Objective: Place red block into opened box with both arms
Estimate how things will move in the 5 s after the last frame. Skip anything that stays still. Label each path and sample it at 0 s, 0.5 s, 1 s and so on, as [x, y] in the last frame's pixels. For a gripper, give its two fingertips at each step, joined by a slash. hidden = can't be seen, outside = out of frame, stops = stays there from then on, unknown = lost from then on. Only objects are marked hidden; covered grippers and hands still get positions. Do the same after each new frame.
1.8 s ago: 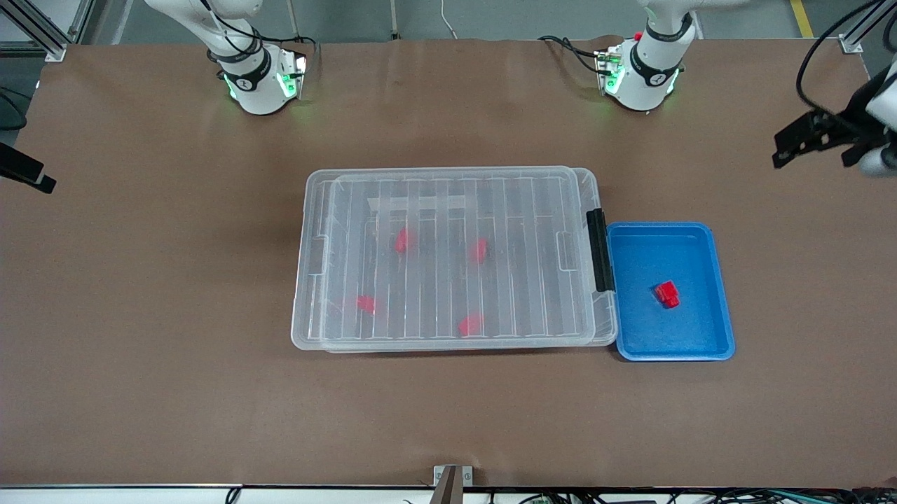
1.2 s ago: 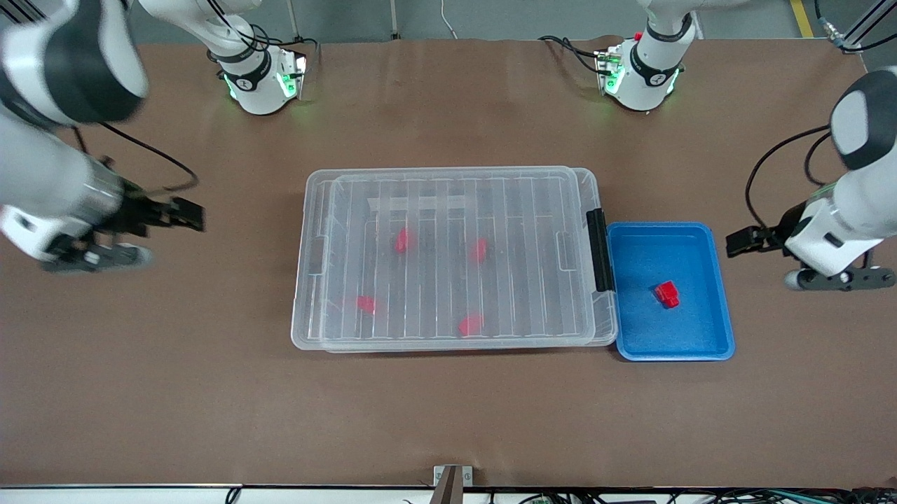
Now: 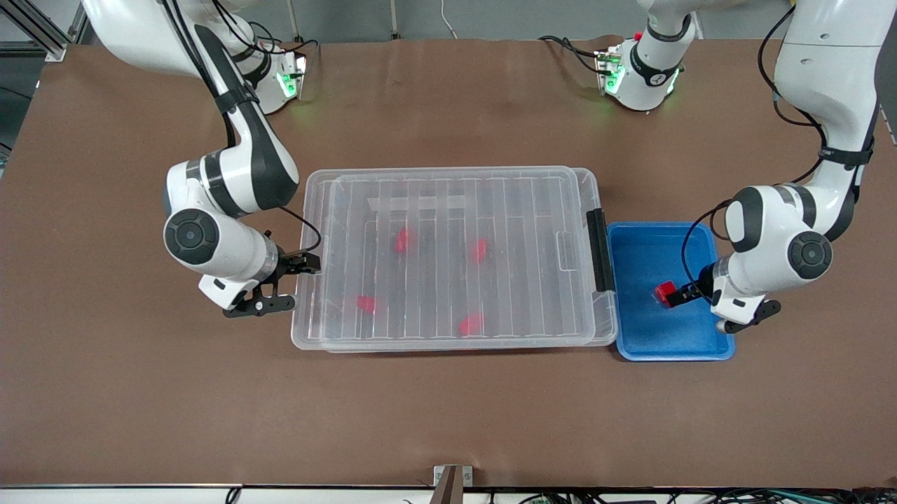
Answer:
clear plastic lid: [443, 258] [423, 257] [400, 256] [370, 254] [346, 254] [340, 254] stops
red block: [667, 294] [667, 294] [667, 295] [669, 296] [676, 294] hidden hidden hidden hidden hidden [528, 269]
robot's left gripper: [670, 300]/[700, 285] [661, 300]/[687, 288] [660, 297]/[673, 291] [658, 303]/[670, 298] [664, 290]/[678, 286] [607, 264]/[622, 259] [544, 257]/[559, 256] [525, 255]/[540, 255] [522, 264]/[535, 265] [516, 270]/[541, 272] [549, 276]/[595, 275]
robot's right gripper: [270, 275]/[311, 269] [257, 275]/[298, 269] [225, 274]/[265, 266] [199, 269]/[238, 260] [171, 265]/[209, 255] [157, 265]/[196, 254] [132, 261]/[175, 250] [65, 243]/[116, 246] outside/[41, 193] outside/[22, 180] outside/[38, 190]

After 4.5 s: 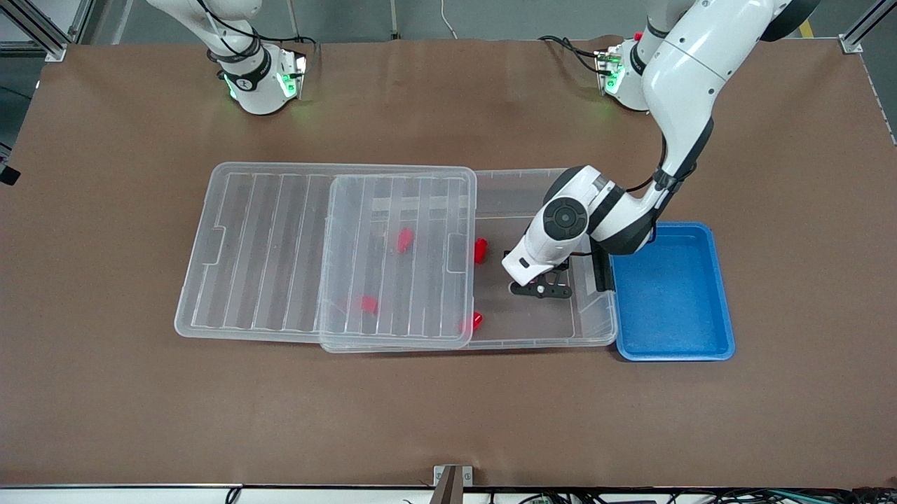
clear plastic lid: [334, 255] [334, 255] [334, 255] [334, 255] [334, 255] [334, 255] [334, 255] [334, 255] [335, 255] [338, 254] [356, 254]
robot's left gripper: [517, 269]/[539, 270] [544, 276]/[589, 275] [615, 272]/[670, 263] [676, 240]/[734, 231] [750, 206]/[810, 201] [776, 171]/[836, 164] [770, 169]/[829, 164] [773, 168]/[831, 163] [779, 161]/[838, 155] stops
robot's right gripper: outside/[20, 178] outside/[38, 190] outside/[39, 190] outside/[38, 190] [10, 214]/[51, 220] [107, 245]/[109, 244] [159, 254]/[160, 254] [184, 252]/[184, 252] [193, 249]/[194, 249] [201, 244]/[201, 243] [214, 241]/[215, 241]

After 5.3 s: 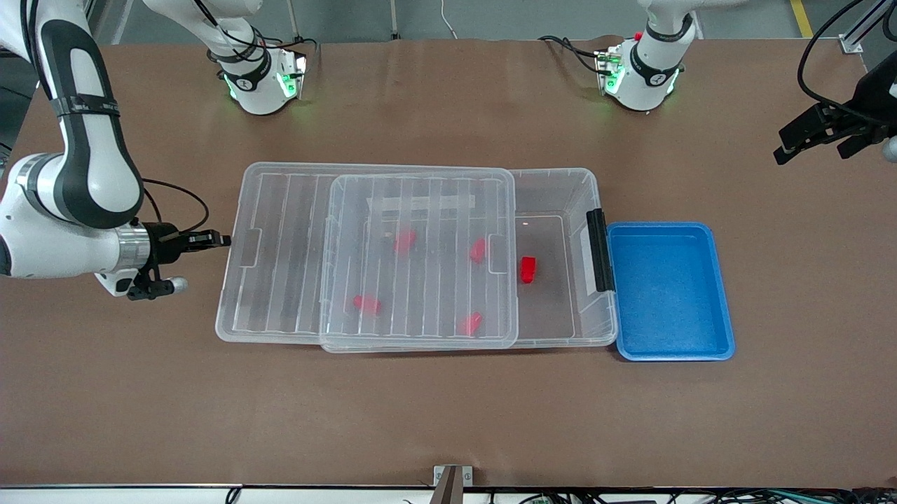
clear plastic lid: [373, 255] [382, 256] [383, 256] [383, 256] [396, 256] [423, 256] [441, 256] stops
robot's right gripper: [230, 240]/[230, 240] [264, 236]/[264, 236] [240, 236]/[240, 236] [222, 249]/[222, 249] [253, 242]/[253, 242] [282, 237]/[283, 237] [300, 236]/[300, 235] [270, 241]/[273, 241] [113, 226]/[145, 230] [27, 167]/[76, 175] [3, 154]/[53, 164]

